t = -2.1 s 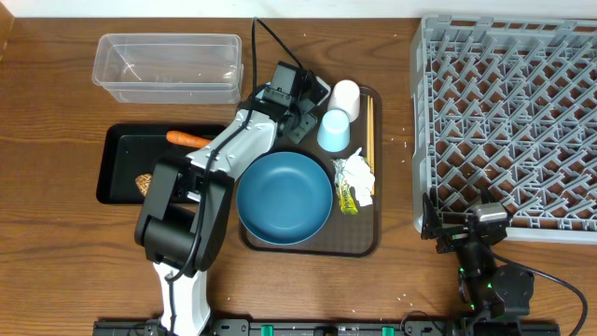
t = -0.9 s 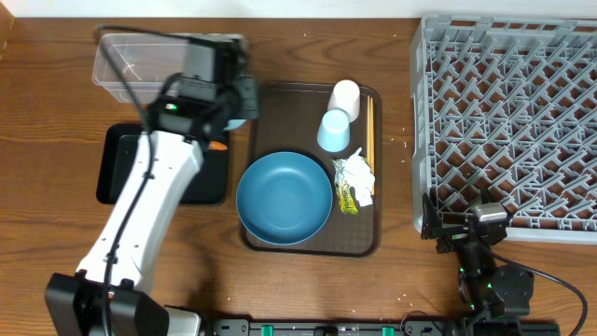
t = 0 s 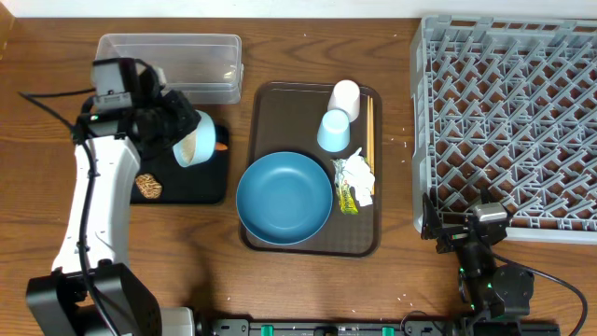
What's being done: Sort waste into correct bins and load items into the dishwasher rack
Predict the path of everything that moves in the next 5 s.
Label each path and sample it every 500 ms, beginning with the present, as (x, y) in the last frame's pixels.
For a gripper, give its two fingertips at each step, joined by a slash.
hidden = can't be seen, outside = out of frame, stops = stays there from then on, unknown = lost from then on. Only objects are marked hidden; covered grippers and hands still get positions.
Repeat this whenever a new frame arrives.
light blue bowl: (194, 139) (178, 144) (168, 145) (183, 146) (194, 152) stops
white rice: (188, 146) (171, 154) (163, 161) (176, 166) (188, 173) (193, 172) stops
robot's left gripper: (196, 117)/(197, 116) (172, 126)/(173, 125) (157, 134)/(158, 133) (158, 130)/(158, 129) (161, 134)/(163, 124) (219, 136)/(231, 123) (201, 147)/(222, 135) (204, 148)/(228, 135) (202, 150)/(226, 138) (205, 146)/(222, 137) (211, 147)/(219, 143)

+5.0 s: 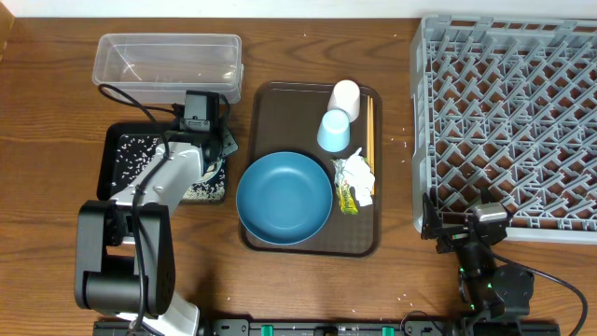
light blue bowl: (196, 155) (193, 152) (191, 142) (193, 137) (186, 135) (175, 133) (173, 133) (183, 138) (181, 122) (203, 98) (230, 96)
white rice: (193, 172) (190, 171) (186, 168) (186, 166) (182, 168) (176, 172) stops
robot's left gripper: (211, 147)/(219, 143) (213, 142)/(213, 141) (211, 121)/(212, 120) (196, 117)/(196, 116) (202, 117)/(202, 116) (170, 117)/(170, 117) (165, 119)/(165, 119) (167, 120)/(167, 120) (166, 114)/(166, 113) (221, 84)/(221, 84) (233, 68)/(233, 68)

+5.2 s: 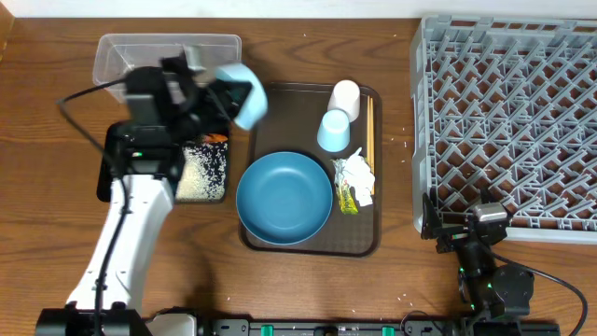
light blue bowl: (241, 95) (264, 97) (271, 109) (282, 113) (291, 117) stops
robot's left gripper: (253, 88)/(254, 88) (288, 104)/(289, 104) (296, 112)/(297, 112) (293, 111)/(310, 114) (256, 121)/(298, 127) (273, 158)/(319, 163) (328, 192)/(372, 199) (338, 191)/(382, 197) (335, 190)/(378, 198) (332, 165)/(375, 175) (333, 168)/(369, 178)

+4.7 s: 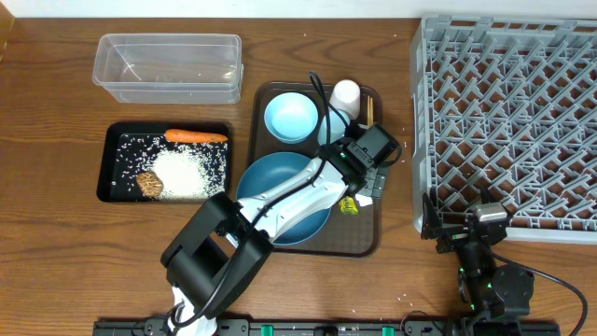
robot's left gripper: (331, 168)/(372, 179) (334, 170)/(366, 179) (340, 174)/(357, 179) (342, 176)/(352, 179) (343, 173)/(352, 175) (341, 174)/(352, 177) (336, 178)/(348, 182) (341, 180)/(343, 180) (344, 174)/(345, 174) (334, 149)/(335, 149) (275, 75)/(276, 75)

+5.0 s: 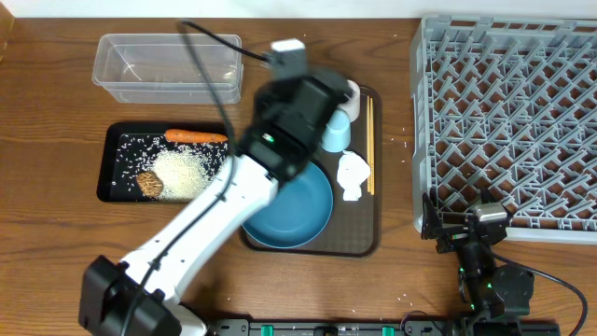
robot's left gripper: (275, 75)/(276, 75) (160, 30)/(161, 29) (170, 35)/(171, 32) (225, 50)/(243, 26) (319, 148)/(356, 143) (333, 159)/(373, 165) (338, 162)/(372, 171) (337, 170)/(368, 179) (342, 171)/(366, 178) (346, 176)/(359, 180) (349, 180)/(350, 180)

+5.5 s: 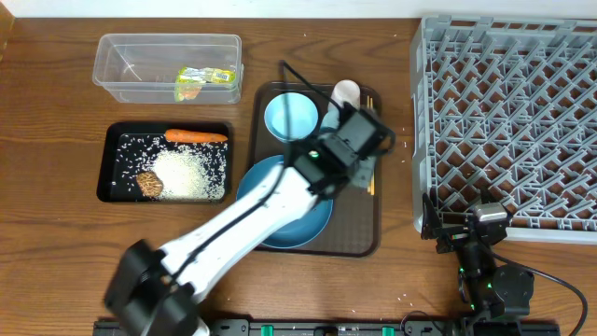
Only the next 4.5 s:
robot's left gripper: (349, 151)/(350, 152) (199, 30)/(200, 30) (136, 54)/(168, 25) (150, 85)/(185, 57) (149, 164)/(189, 130) (166, 225)/(205, 193) (191, 240)/(225, 213) stops

